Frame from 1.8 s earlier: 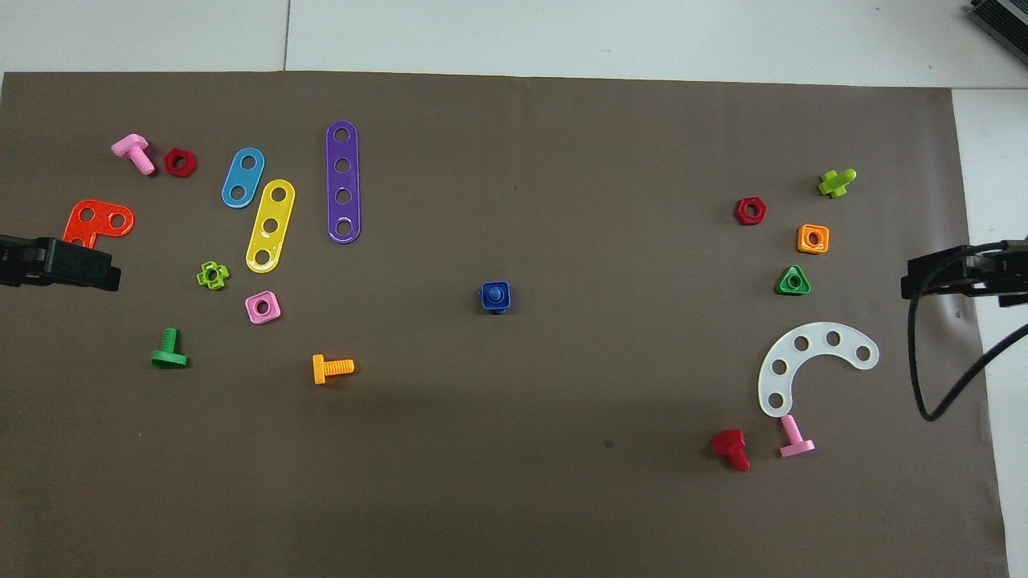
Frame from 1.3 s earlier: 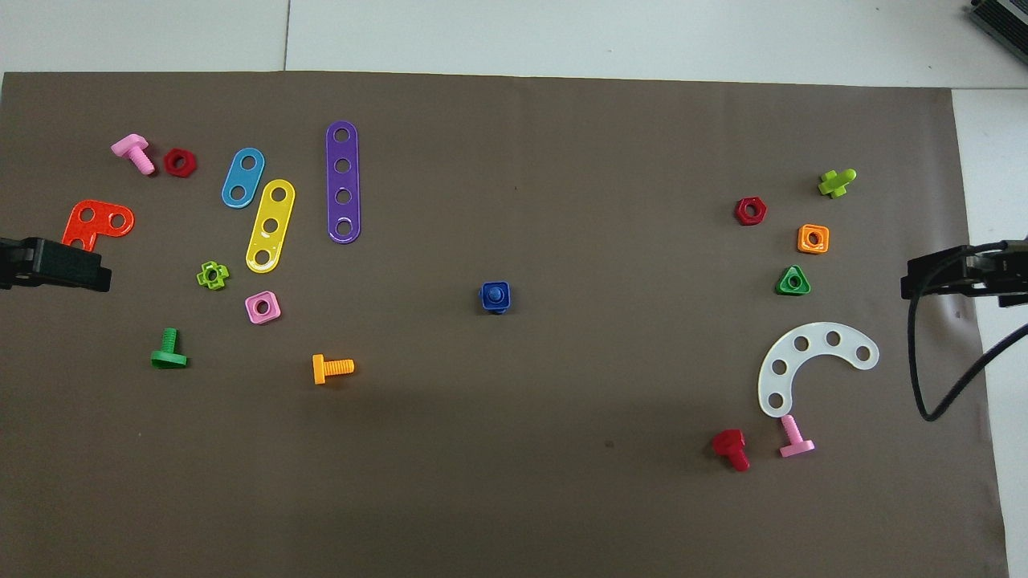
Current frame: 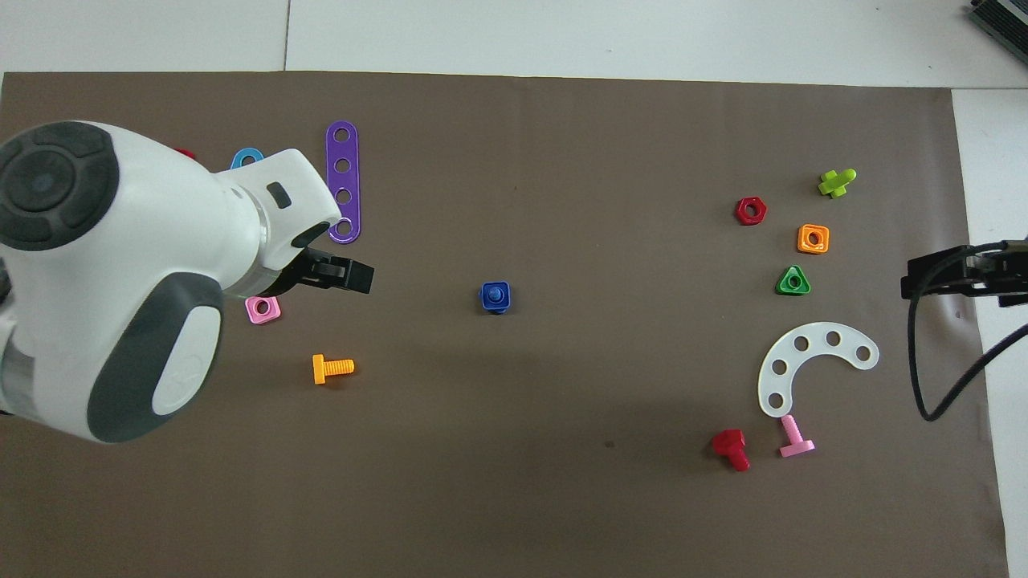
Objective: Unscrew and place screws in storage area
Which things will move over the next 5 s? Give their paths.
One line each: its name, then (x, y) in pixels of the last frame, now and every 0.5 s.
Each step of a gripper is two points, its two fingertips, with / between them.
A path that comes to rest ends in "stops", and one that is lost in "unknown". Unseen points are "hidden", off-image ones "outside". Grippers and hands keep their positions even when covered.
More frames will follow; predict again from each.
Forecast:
robot's left gripper: (355, 280)/(281, 265) (447, 284)/(382, 272) (483, 290)/(423, 280) (518, 294)/(465, 288) (526, 297)/(478, 292) (522, 300)/(476, 294) (518, 300)/(476, 295) (510, 299)/(483, 296) (510, 297)/(483, 294) (509, 287)/(481, 284) (491, 284)/(461, 281)

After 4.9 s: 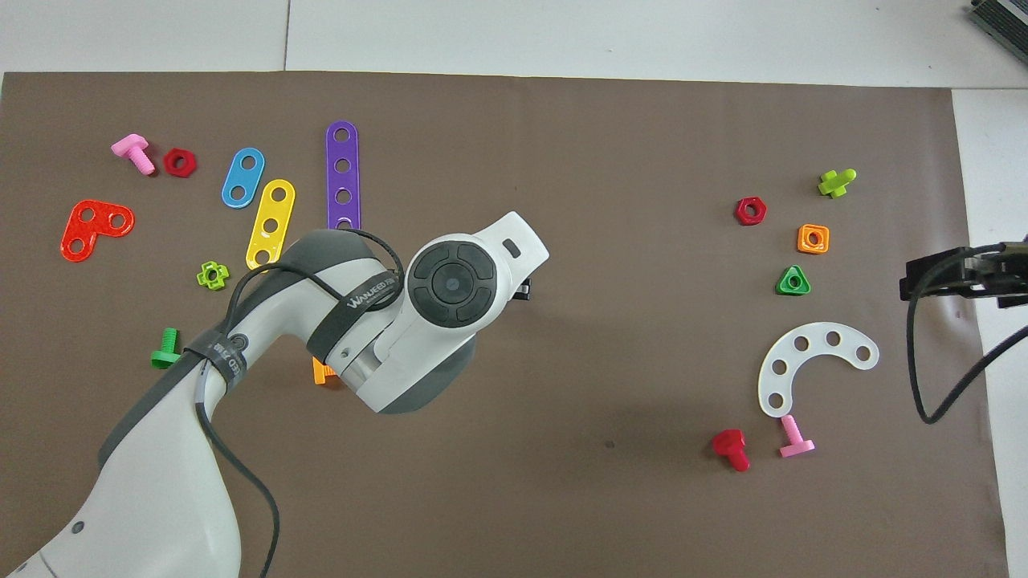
blue square nut: hidden hidden hidden (347, 265) (336, 277) (336, 286) stops
blue triangular-head screw: hidden (496, 291) (496, 291) (496, 291) hidden hidden hidden hidden hidden (702, 244) (749, 269)
robot's left gripper: (495, 285)/(466, 282) (449, 265)/(419, 264) (385, 258)/(356, 256) (358, 269)/(330, 268) (349, 282)/(322, 281) (356, 285)/(302, 283) (334, 254)/(271, 250) (244, 233)/(167, 226) (150, 266)/(64, 254) (108, 269)/(16, 257) (113, 273)/(22, 260)
robot's right gripper: (997, 297)/(905, 291) (924, 269)/(836, 271) (701, 251)/(628, 252) (550, 280)/(490, 277) (520, 283)/(474, 281) (521, 292)/(490, 292) (518, 291)/(487, 291) (508, 291)/(497, 291) (545, 253)/(533, 252) (718, 237)/(705, 238) (760, 266)/(748, 267)

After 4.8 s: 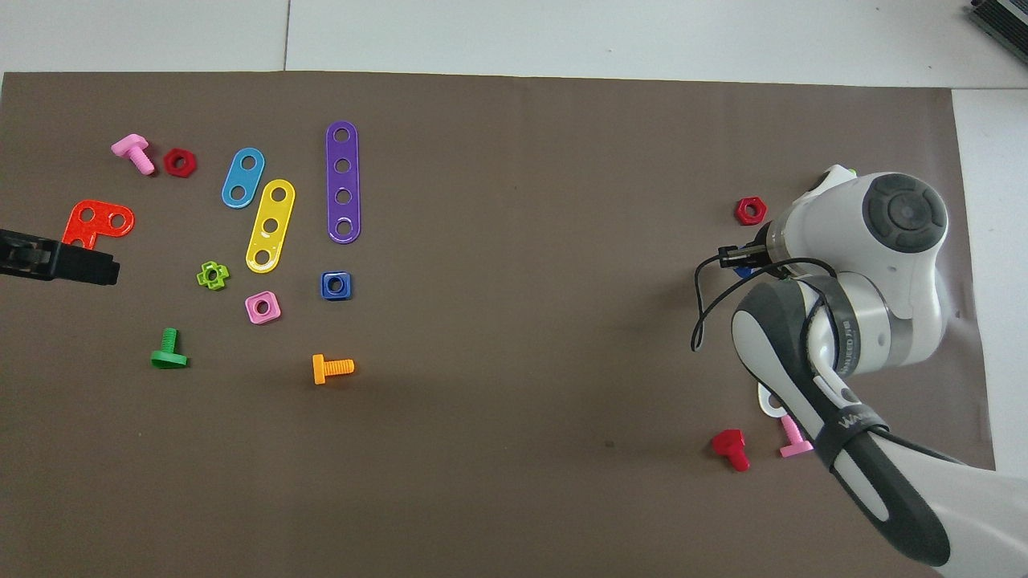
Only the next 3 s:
robot's left gripper: (111, 273)/(21, 260) (114, 265)/(24, 252) (124, 267)/(35, 253) (116, 295)/(26, 281) stops
robot's right gripper: (750, 259)/(738, 261) (758, 276)/(747, 277) (766, 278)/(735, 281) (843, 239)/(775, 235) (969, 294)/(883, 281) (985, 287)/(895, 279) (995, 281)/(902, 275)

